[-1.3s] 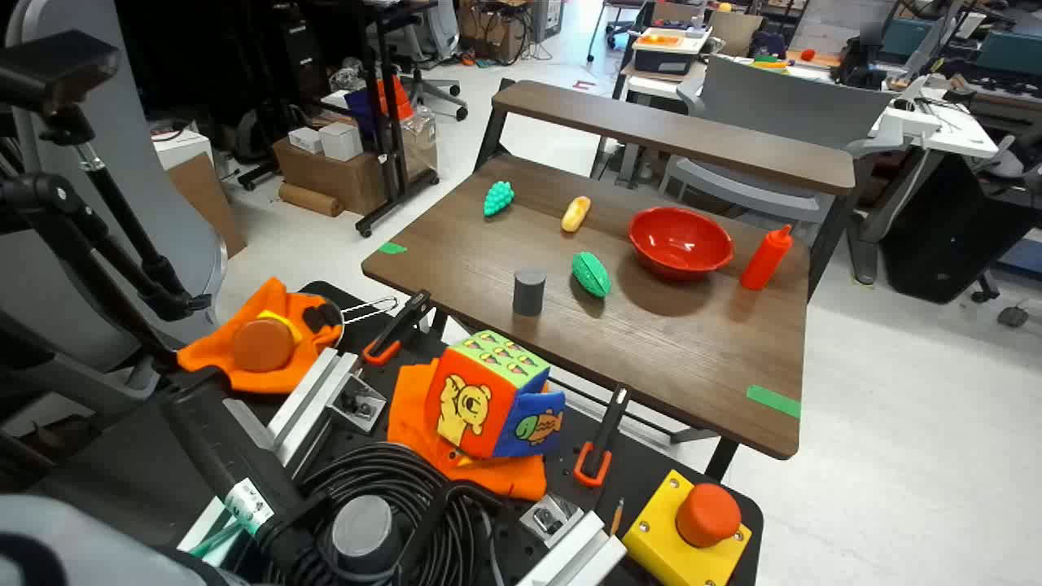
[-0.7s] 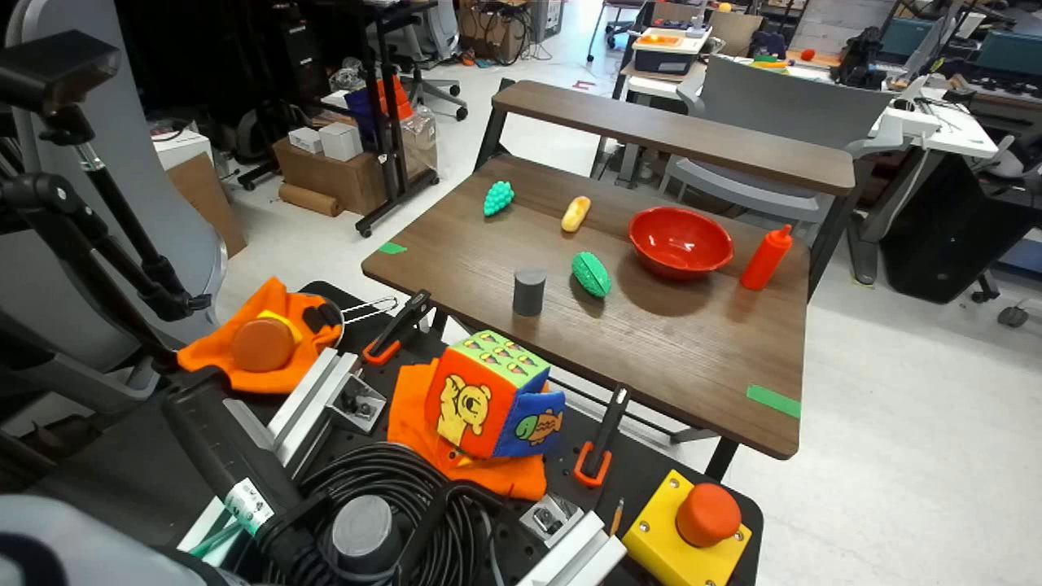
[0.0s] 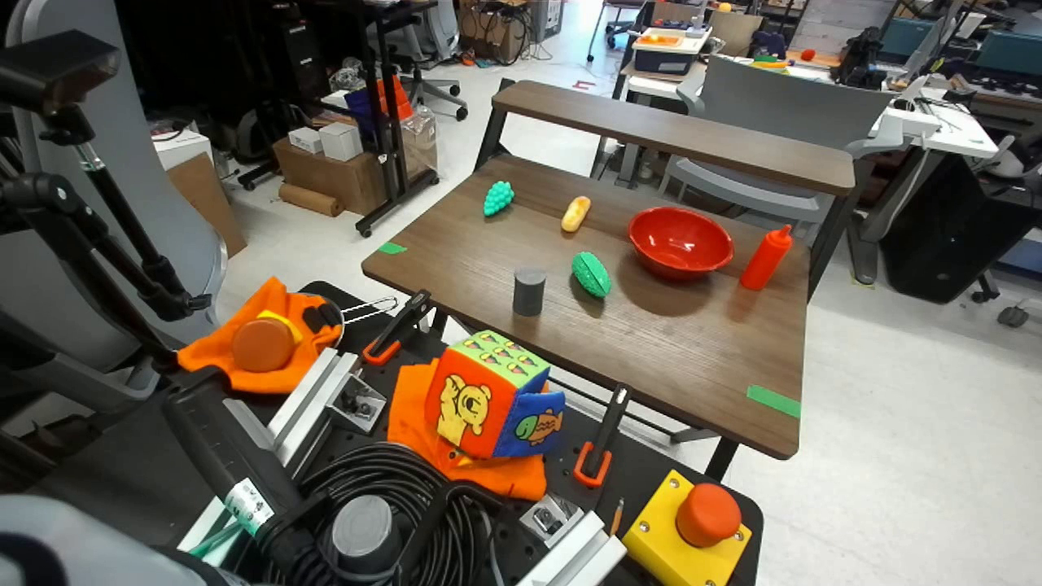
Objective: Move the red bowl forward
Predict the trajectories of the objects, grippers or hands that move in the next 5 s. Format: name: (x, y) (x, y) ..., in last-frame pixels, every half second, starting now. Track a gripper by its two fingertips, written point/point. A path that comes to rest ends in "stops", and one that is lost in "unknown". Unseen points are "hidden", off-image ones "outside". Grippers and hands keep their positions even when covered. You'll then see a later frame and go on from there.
red bowl: (681, 243) (681, 243) (681, 243) (681, 243) (681, 243) (681, 243) (681, 243) (681, 243) (679, 245) (659, 233) (685, 253)
gripper: outside outside (856, 101)/(737, 76) (738, 147)/(658, 123) (690, 181)/(636, 151) (684, 215)/(639, 187) (673, 235)/(631, 211) (659, 240)/(624, 219) (644, 241)/(631, 234) (623, 214)/(620, 212) (638, 226)/(634, 224)

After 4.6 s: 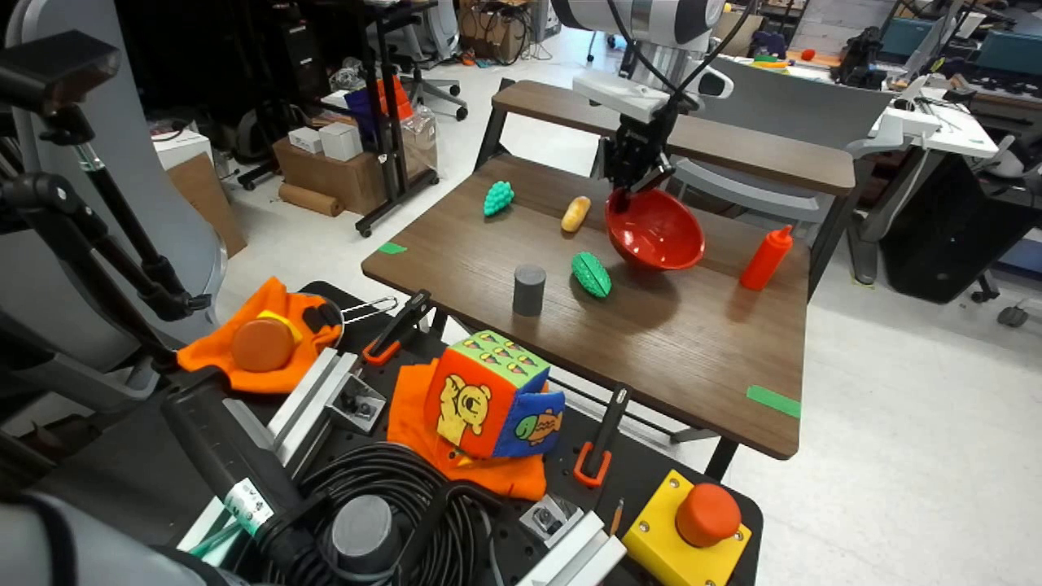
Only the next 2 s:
red bowl: (654, 230) (693, 259) (714, 288) (735, 318) (752, 343)
gripper: (621, 211)/(618, 209) (650, 235)/(646, 233) (713, 285)/(709, 282) (717, 308)/(713, 305) (714, 315)/(704, 307)

